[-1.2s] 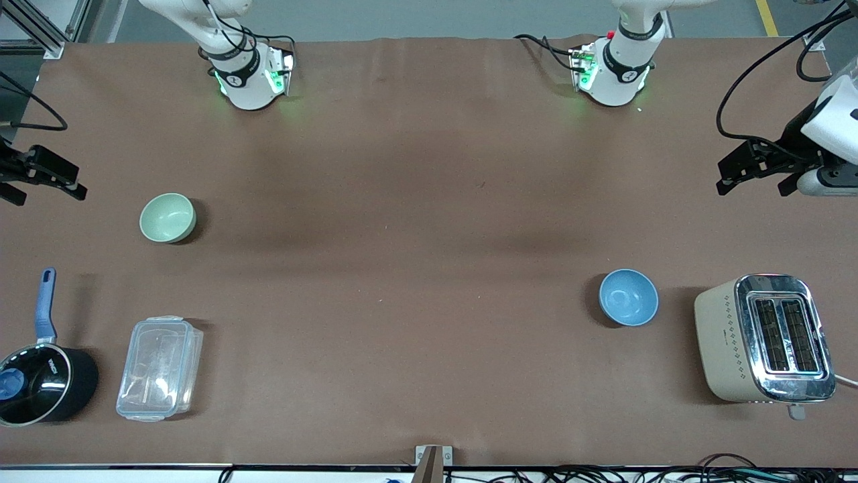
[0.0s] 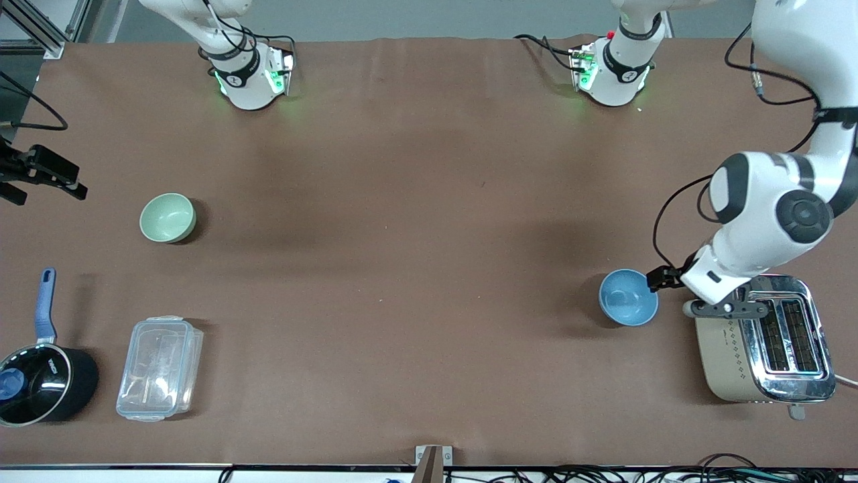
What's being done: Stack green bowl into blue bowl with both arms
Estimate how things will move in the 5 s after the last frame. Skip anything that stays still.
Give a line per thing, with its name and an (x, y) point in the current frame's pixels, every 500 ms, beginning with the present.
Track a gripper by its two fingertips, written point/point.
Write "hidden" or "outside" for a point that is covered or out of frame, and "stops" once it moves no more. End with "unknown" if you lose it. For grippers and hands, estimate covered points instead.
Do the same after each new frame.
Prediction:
green bowl: (168, 217) (168, 217) (168, 217) (168, 217) (168, 217) (168, 217) (168, 217) (168, 217) (177, 217) (194, 224) (228, 222)
blue bowl: (629, 297) (629, 297) (590, 289) (541, 280) (492, 271) (445, 256) (414, 246) stops
robot's left gripper: (653, 289)/(696, 290) (645, 298)/(680, 299) (642, 297)/(656, 297) (613, 299)/(616, 299) (523, 273)/(526, 273) (447, 245)/(450, 244) (430, 244)/(441, 242) (449, 279)/(484, 271) (532, 295)/(575, 286) (633, 286)/(685, 280) (692, 252)/(750, 251)
robot's right gripper: (28, 200)/(84, 195) (28, 200)/(84, 195) (27, 200)/(83, 195) (38, 211)/(91, 208) (81, 237)/(124, 237) (96, 252)/(133, 252) (108, 238)/(138, 234) (140, 235)/(163, 230) (161, 231)/(165, 230) (180, 232)/(182, 232) (211, 227)/(213, 227)

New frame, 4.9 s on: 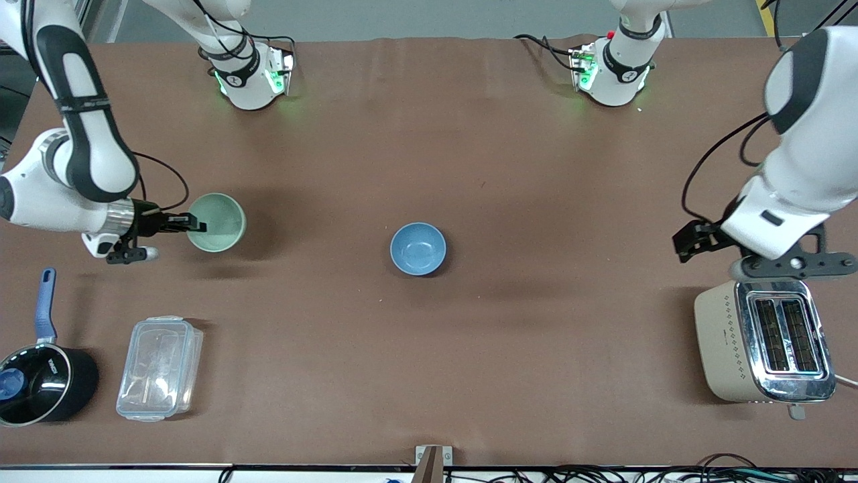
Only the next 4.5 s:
green bowl: (216, 223) (306, 217) (363, 215) (396, 236) (416, 243) stops
robot's left gripper: (684, 257)/(741, 255) (714, 219)/(775, 220) (705, 191)/(765, 195) (704, 179)/(763, 183) stops
robot's right gripper: (204, 228)/(206, 227) (287, 218)/(289, 218) (342, 218)/(345, 218) (374, 242)/(377, 242) (395, 247)/(397, 248) (398, 247)/(402, 248) (376, 246)/(404, 248) (245, 240)/(285, 246) (140, 229)/(192, 238) (75, 218)/(131, 224)

